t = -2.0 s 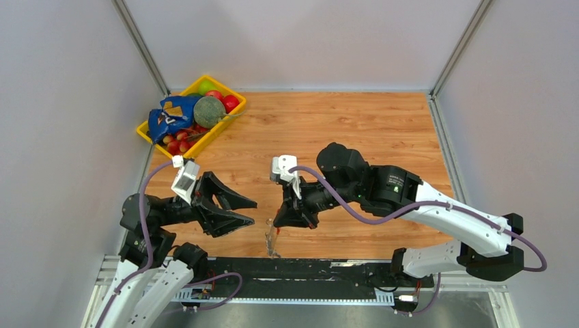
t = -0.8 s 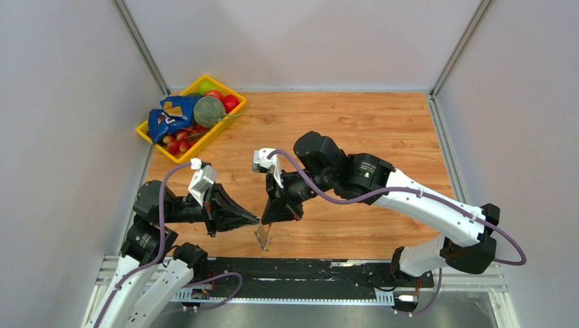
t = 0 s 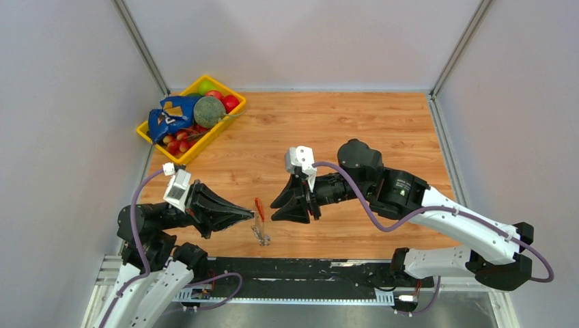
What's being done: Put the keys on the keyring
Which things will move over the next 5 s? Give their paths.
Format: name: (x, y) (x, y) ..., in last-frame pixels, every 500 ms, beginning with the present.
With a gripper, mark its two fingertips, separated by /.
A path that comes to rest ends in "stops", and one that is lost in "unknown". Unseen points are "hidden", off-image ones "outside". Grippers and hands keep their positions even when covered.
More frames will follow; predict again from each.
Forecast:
metal keyring with red handle: (260, 223) (258, 223) (254, 228) (253, 228) (277, 223) (306, 212) (325, 190) (337, 186) (342, 194) stops
robot's left gripper: (252, 212)/(252, 212) (250, 209)/(250, 209) (248, 209)/(248, 209) (247, 209)/(247, 209) (252, 200)/(251, 210) (265, 176)/(267, 183) (286, 178)/(293, 178) (300, 181)/(308, 177) (314, 181)/(321, 176) (320, 183)/(325, 178) (320, 182)/(326, 178)
robot's right gripper: (272, 216)/(271, 207) (259, 220)/(258, 211) (252, 217)/(252, 210) (251, 213)/(251, 213) (267, 207)/(267, 207) (305, 195)/(306, 195) (333, 186)/(333, 186) (344, 180)/(345, 180) (351, 179)/(351, 179) (356, 180)/(356, 180) (356, 181)/(356, 181)

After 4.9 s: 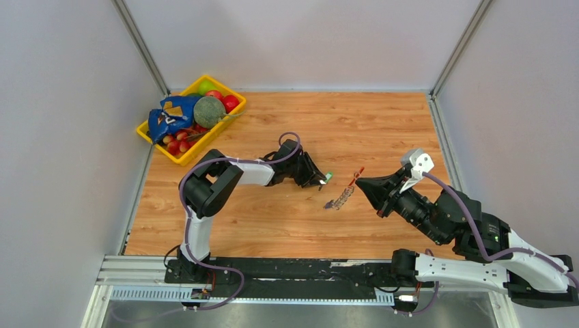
metal keyring with red handle: (346, 192) (351, 198) (354, 195) (348, 192) (347, 193) (347, 196) (347, 198) (347, 197) (348, 197) (354, 197) (330, 214)
key with green tag: (326, 179) (326, 179) (326, 179) (326, 179) (326, 179) (324, 179) (324, 179) (326, 179) (330, 175) (328, 171) (312, 170)
robot's left gripper: (321, 182)/(326, 178) (323, 180)/(328, 175) (324, 179)/(329, 175) (324, 180)/(329, 176) (324, 180)/(329, 176) (322, 183)/(327, 179) (323, 182)/(327, 179) (328, 180)/(328, 180) (328, 178)/(328, 178) (323, 166)/(323, 166) (306, 166)/(306, 166)
robot's right gripper: (356, 181)/(356, 181) (357, 181)/(357, 181) (358, 181)/(358, 181) (358, 181)/(358, 181) (357, 182)/(357, 182) (357, 182)/(357, 182) (357, 182)/(358, 182) (359, 183)/(359, 183) (360, 184)/(360, 184) (359, 185)/(359, 185) (336, 203)/(336, 203)

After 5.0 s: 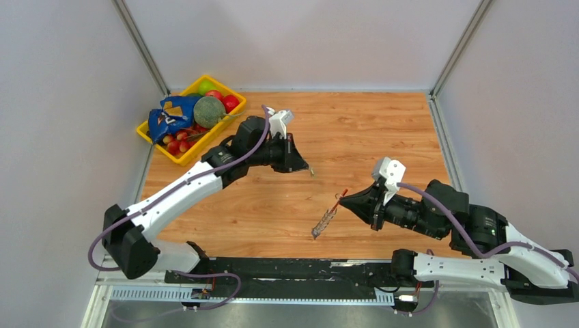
metal keyring with red handle: (327, 216) (316, 229) (311, 224) (299, 223) (290, 230) (298, 246) (288, 242) (279, 238) (276, 236) (276, 230) (278, 229)
key with green tag: (311, 170) (299, 177) (295, 183) (290, 186) (278, 193) (272, 209) (272, 215) (272, 221) stops
robot's left gripper: (308, 166)/(308, 166) (294, 168)/(294, 168) (290, 174)/(290, 174) (288, 179)/(288, 179) (276, 181)/(276, 181) (268, 201)/(268, 201) (270, 210)/(270, 210) (269, 215)/(269, 215) stops
robot's right gripper: (339, 201)/(339, 201) (321, 218)/(321, 218) (312, 216)/(312, 216) (295, 212)/(295, 212) (291, 218)/(291, 218) (295, 236)/(295, 235) (291, 235)/(291, 235) (284, 227)/(284, 226) (278, 223)/(278, 222) (276, 219)/(276, 219) (277, 214)/(277, 214)

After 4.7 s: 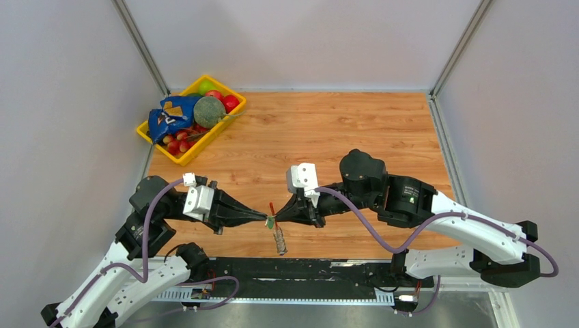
metal keyring with red handle: (278, 231) (278, 228) (278, 225) (282, 216) (281, 220) (278, 219) (276, 215) stops
key with green tag: (270, 222) (271, 217) (273, 212) (277, 204) (280, 204) (276, 209) (270, 209) (266, 207) stops
robot's left gripper: (266, 217)/(266, 217) (266, 214)/(266, 214) (268, 210)/(268, 211) (269, 205)/(268, 213) (257, 194)/(258, 207) (257, 188)/(257, 203) (261, 185)/(261, 200) (262, 188)/(262, 201) (265, 190)/(264, 199) (265, 195)/(265, 195) (265, 192)/(265, 192)
robot's right gripper: (276, 217)/(276, 216) (277, 211)/(277, 211) (279, 207)/(279, 206) (278, 197)/(278, 197) (285, 203)/(285, 203) (284, 203)/(284, 203) (274, 205)/(274, 205) (271, 203)/(271, 203) (270, 201)/(270, 201) (267, 200)/(267, 200) (268, 200)/(268, 196)

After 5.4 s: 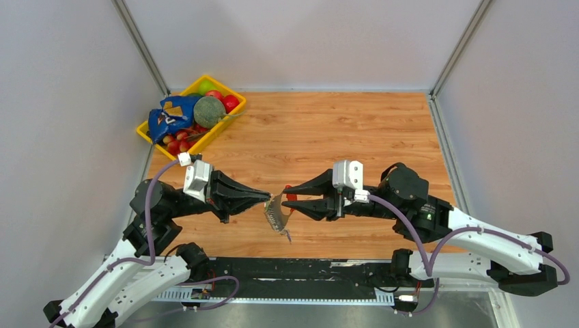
metal keyring with red handle: (280, 210) (271, 224) (270, 227) (274, 228) (274, 226) (275, 223) (275, 221) (276, 220) (275, 218) (273, 215) (270, 215)
key with green tag: (268, 203) (267, 213) (266, 216) (265, 218) (266, 218) (268, 215) (270, 211) (271, 209) (269, 207) (265, 205) (263, 204)
robot's left gripper: (270, 195)/(270, 195) (270, 205)/(270, 205) (270, 211)/(270, 211) (269, 211)/(269, 211) (268, 210)/(268, 211) (265, 202)/(265, 215) (268, 202)/(268, 208) (269, 205)/(269, 205) (266, 202)/(266, 202) (261, 200)/(261, 200) (260, 200)/(260, 200)
robot's right gripper: (282, 202)/(283, 191) (281, 213)/(282, 201) (274, 214)/(275, 206) (271, 213)/(271, 208) (271, 210)/(271, 210) (275, 206)/(275, 206) (274, 205)/(274, 205) (275, 204)/(275, 204) (272, 201)/(272, 200) (272, 199)/(272, 199) (267, 198)/(267, 198)

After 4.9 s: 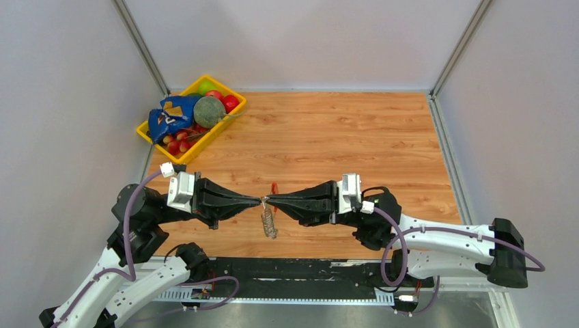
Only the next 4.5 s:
robot's left gripper: (260, 200)/(260, 200) (260, 203)/(260, 203) (259, 204)/(259, 204) (258, 193)/(258, 207) (247, 189)/(247, 207) (257, 185)/(256, 201) (259, 188)/(258, 202) stops

